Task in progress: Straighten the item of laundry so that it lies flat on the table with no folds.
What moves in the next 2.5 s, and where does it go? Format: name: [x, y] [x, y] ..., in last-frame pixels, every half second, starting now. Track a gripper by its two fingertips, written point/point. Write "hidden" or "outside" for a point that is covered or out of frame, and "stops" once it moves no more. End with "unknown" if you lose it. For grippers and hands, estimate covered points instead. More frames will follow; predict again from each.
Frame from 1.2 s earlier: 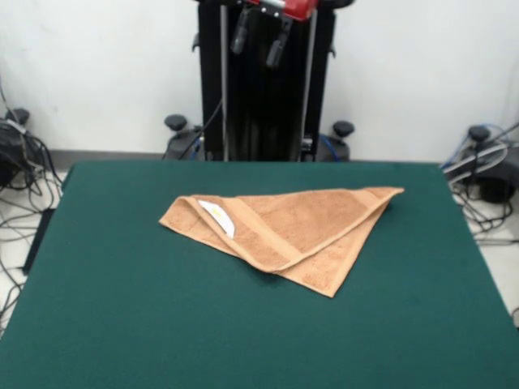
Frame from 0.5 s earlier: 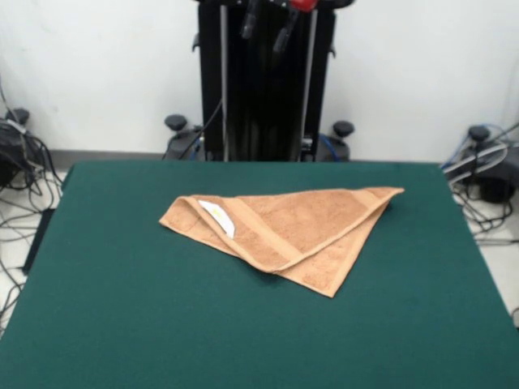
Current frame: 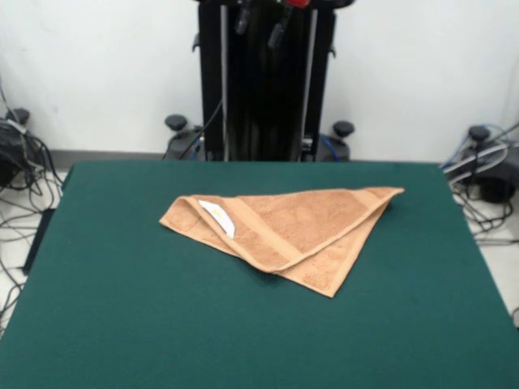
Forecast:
gripper: [269, 46]/[244, 36] [260, 53]/[234, 42] [257, 71]/[230, 59] [251, 88]/[224, 76] [239, 99]/[212, 93] [249, 60]/[222, 59]

